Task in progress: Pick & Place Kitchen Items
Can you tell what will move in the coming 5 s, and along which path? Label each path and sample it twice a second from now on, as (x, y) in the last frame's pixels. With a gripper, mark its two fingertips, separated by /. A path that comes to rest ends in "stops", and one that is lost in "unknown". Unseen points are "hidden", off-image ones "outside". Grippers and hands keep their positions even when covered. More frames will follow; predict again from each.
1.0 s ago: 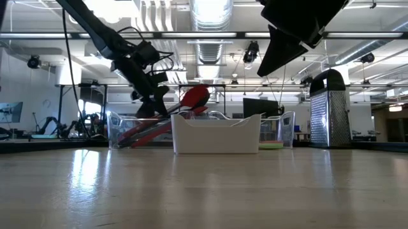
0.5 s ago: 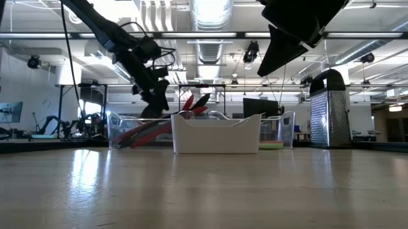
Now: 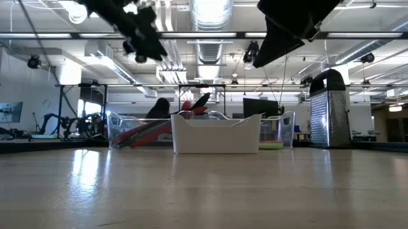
robot's left gripper: (160, 60)/(165, 57) (121, 16)/(115, 4) (91, 16)/(76, 6) (86, 61)/(70, 59) (83, 77)/(66, 78) (92, 42)/(81, 33) (105, 65)/(107, 62) (103, 71)/(108, 69) (103, 72)/(108, 70) (106, 75)/(109, 70) (109, 71)/(109, 70)
robot's right gripper: (256, 66)/(259, 66) (248, 42)/(249, 44) (296, 13)/(294, 15) (311, 40)/(310, 42) (323, 80)/(322, 81) (330, 84)/(328, 85) (322, 61)/(321, 62) (318, 55)/(318, 56) stops

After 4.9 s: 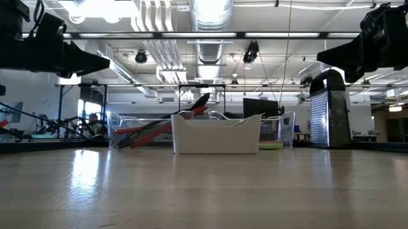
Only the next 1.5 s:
robot's right gripper: (318, 57)/(317, 58) (315, 75)/(314, 76) (314, 87)/(314, 87) (314, 87)/(314, 88)

